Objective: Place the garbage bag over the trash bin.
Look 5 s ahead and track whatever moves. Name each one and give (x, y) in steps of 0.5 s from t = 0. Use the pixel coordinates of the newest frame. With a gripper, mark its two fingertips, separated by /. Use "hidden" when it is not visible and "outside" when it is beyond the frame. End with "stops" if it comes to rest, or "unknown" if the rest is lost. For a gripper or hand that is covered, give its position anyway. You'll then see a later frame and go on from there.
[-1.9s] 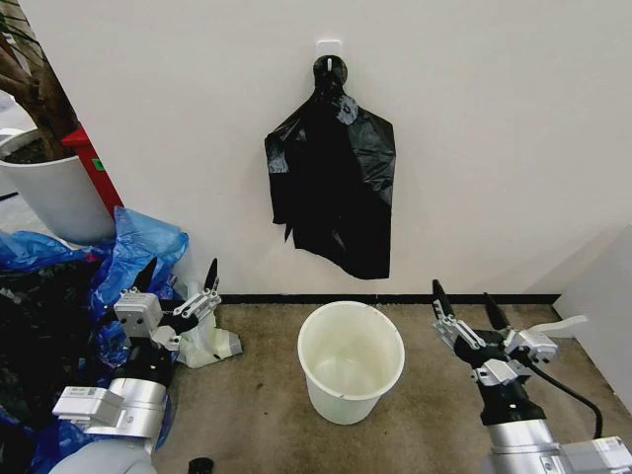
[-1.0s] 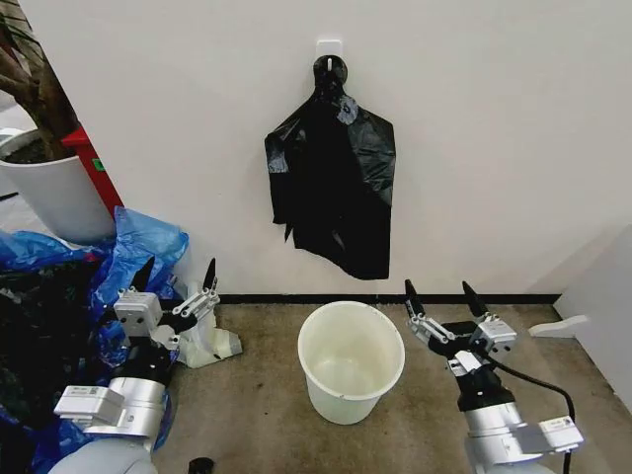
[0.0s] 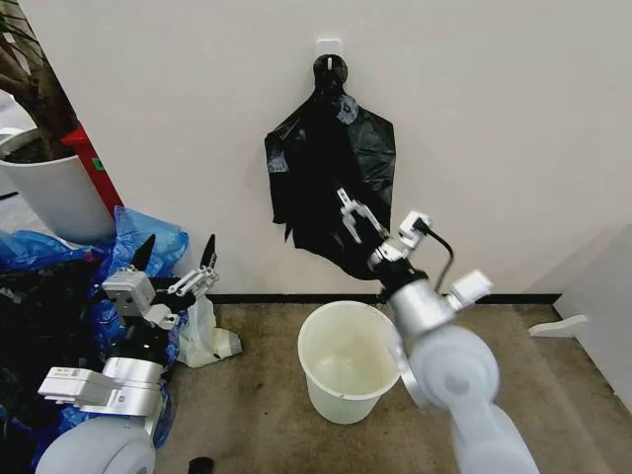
black garbage bag: (333, 188) (333, 188) (333, 188) (332, 190) (331, 190) (330, 192) (329, 195) (328, 197) (329, 198) (330, 201) (331, 203)
robot's left gripper: (152, 239)/(207, 238) (140, 235)/(195, 234) (143, 234)/(198, 233) (144, 234)/(198, 232) (145, 235)/(199, 232) (146, 234)/(200, 232) (144, 236)/(198, 233) (146, 237)/(199, 235) (151, 240)/(204, 239) (154, 234)/(207, 235) (156, 233)/(208, 235)
robot's right gripper: (353, 200)/(334, 178) (325, 130)/(325, 82) (325, 116)/(327, 64) (335, 114)/(337, 77) (342, 92)/(342, 83) (335, 105)/(335, 105) (319, 140)/(319, 140) (319, 201)/(319, 201) (325, 247)/(325, 247) (330, 286)/(330, 285) (341, 234)/(341, 234)

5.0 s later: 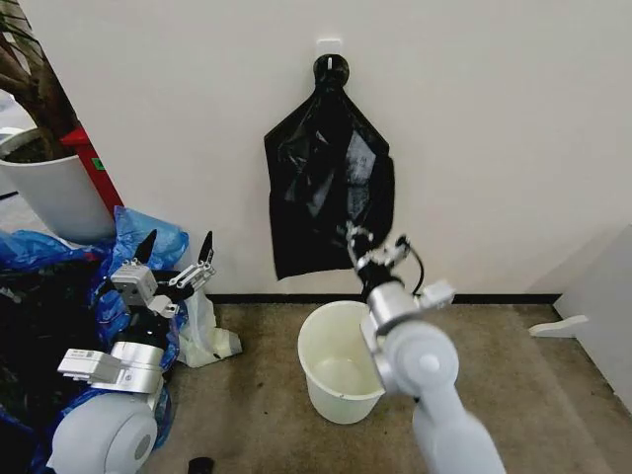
robot's left gripper: (156, 233)/(208, 235) (177, 215)/(227, 225) (197, 187)/(246, 206) (243, 167)/(285, 190) (273, 170)/(309, 198) (277, 173)/(299, 190) (269, 172)/(273, 174) (266, 168)/(266, 168) (269, 170)/(269, 170) stops
robot's right gripper: (341, 234)/(341, 234) (325, 230)/(325, 230) (318, 224)/(318, 224) (322, 220)/(321, 220) (327, 219)/(327, 219) (331, 221)/(331, 221) (339, 225)/(339, 224) (323, 234)/(315, 230) (344, 194)/(316, 185) (327, 189)/(281, 189) (336, 178)/(291, 178)

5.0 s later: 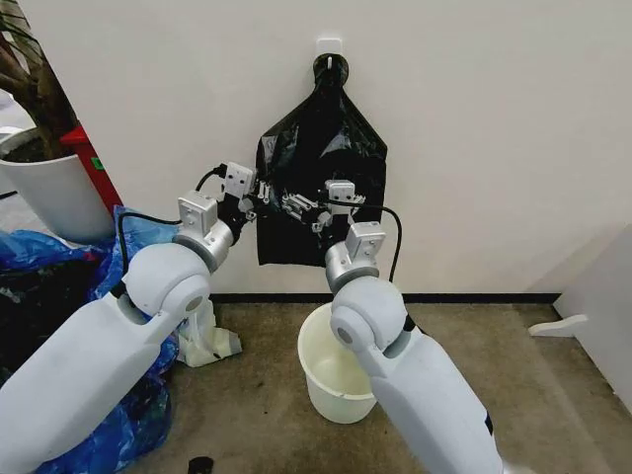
black garbage bag: (321, 200) (317, 202) (319, 202) (320, 203) (324, 212) (339, 243) (378, 240) (372, 264) (375, 267) (365, 276) (379, 280)
robot's left gripper: (271, 170)/(271, 170) (265, 168)/(266, 168) (263, 173)/(263, 173) (262, 174)/(262, 174) (267, 190)/(267, 190) (291, 219)/(291, 219) (340, 226)/(341, 226) (345, 226)/(345, 226) (330, 220)/(330, 220) (318, 237)/(318, 237) (353, 230)/(354, 230)
robot's right gripper: (336, 178)/(291, 178) (360, 187)/(317, 186) (366, 187)/(337, 186) (363, 185)/(359, 184) (373, 201)/(373, 201) (399, 221)/(399, 221) (429, 230)/(429, 230) (433, 243)/(433, 243) (421, 233)/(421, 233) (409, 244)/(409, 244) (426, 249)/(426, 249)

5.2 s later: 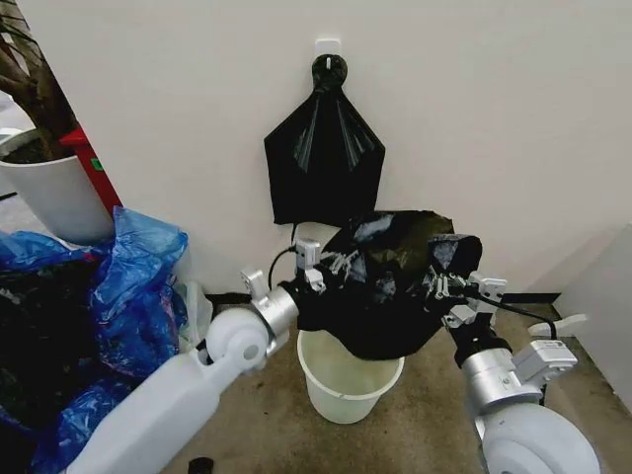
black garbage bag: (384, 281) (370, 290) (367, 309) (359, 319) (359, 326) (355, 349) (351, 368) (349, 373) (347, 376) stops
robot's left gripper: (361, 244)/(361, 244) (313, 264)/(313, 264) (319, 304)/(319, 304) (312, 310)/(312, 310) (309, 309)/(309, 309) (288, 343)/(288, 343) (277, 367)/(277, 367) (277, 348)/(277, 348) (280, 360)/(280, 360) (276, 371)/(276, 371) (279, 352)/(279, 352)
robot's right gripper: (429, 254)/(429, 254) (413, 270)/(412, 270) (411, 286)/(411, 286) (400, 292)/(400, 291) (406, 311)/(406, 311) (414, 350)/(414, 350) (410, 393)/(410, 393) (409, 381)/(409, 380) (407, 387)/(407, 387) (407, 413)/(407, 413) (410, 407)/(409, 407)

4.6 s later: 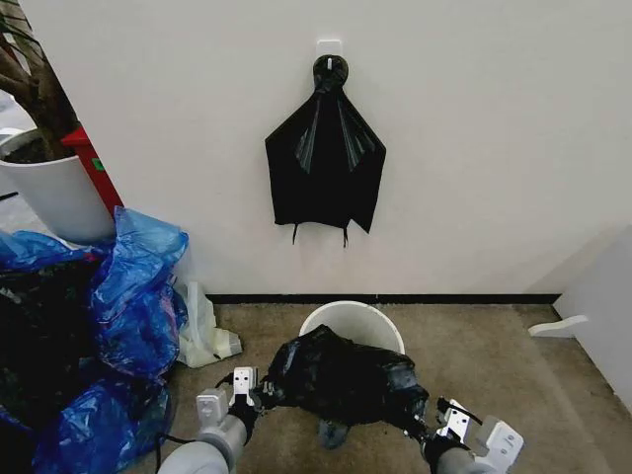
black garbage bag: (345, 380) (346, 377) (347, 374) (347, 371) (346, 368) (345, 366) (345, 364) (345, 366) stops
robot's left gripper: (275, 373)/(275, 373) (282, 349)/(282, 349) (289, 350)/(289, 350) (292, 350)/(293, 350) (289, 346)/(290, 346) (274, 346)/(292, 350) (273, 350)/(304, 359) (271, 364)/(304, 374) (275, 371)/(309, 381) (275, 377)/(310, 387) (257, 361)/(294, 365)
robot's right gripper: (406, 414)/(405, 414) (412, 404)/(412, 404) (407, 389)/(407, 389) (403, 377)/(403, 377) (402, 380)/(398, 378) (412, 389)/(388, 381) (420, 394)/(382, 384) (423, 398)/(383, 388) (429, 388)/(388, 376) (440, 370)/(397, 359) (444, 330)/(402, 326)

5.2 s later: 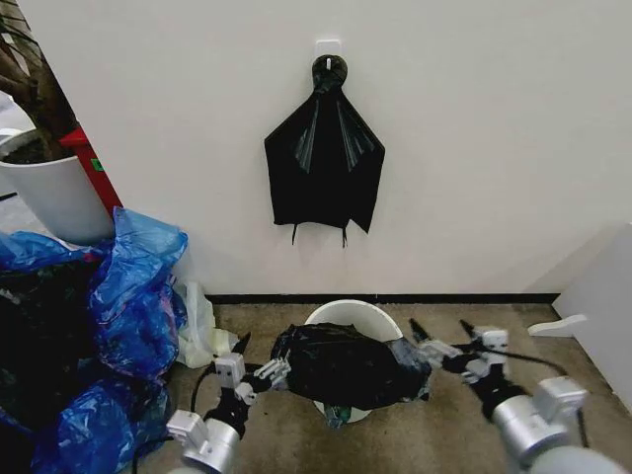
black garbage bag: (348, 369) (348, 369) (348, 369) (348, 369) (348, 369) (345, 369) (337, 367) (346, 356) (358, 344) (347, 353) (335, 368)
white plastic trash bin: (351, 360) (351, 360) (351, 360) (351, 360) (351, 360) (349, 360) (346, 359) (361, 351) (380, 341) (369, 350) (357, 364)
robot's left gripper: (250, 340)/(288, 342) (228, 314)/(265, 309) (207, 305)/(242, 297) (204, 298)/(240, 291) (202, 300)/(239, 292) (201, 301)/(240, 293) (206, 303)/(245, 295) (201, 300)/(242, 292) (171, 286)/(210, 273) (163, 287)/(202, 272) (168, 289)/(207, 275)
robot's right gripper: (449, 321)/(408, 321) (444, 272)/(415, 278) (401, 272)/(377, 282) (385, 283)/(362, 297) (384, 305)/(363, 321) (377, 314)/(364, 323) (366, 323)/(364, 324) (384, 326)/(384, 326) (422, 338)/(422, 337) (411, 354)/(411, 354) (400, 368)/(400, 368)

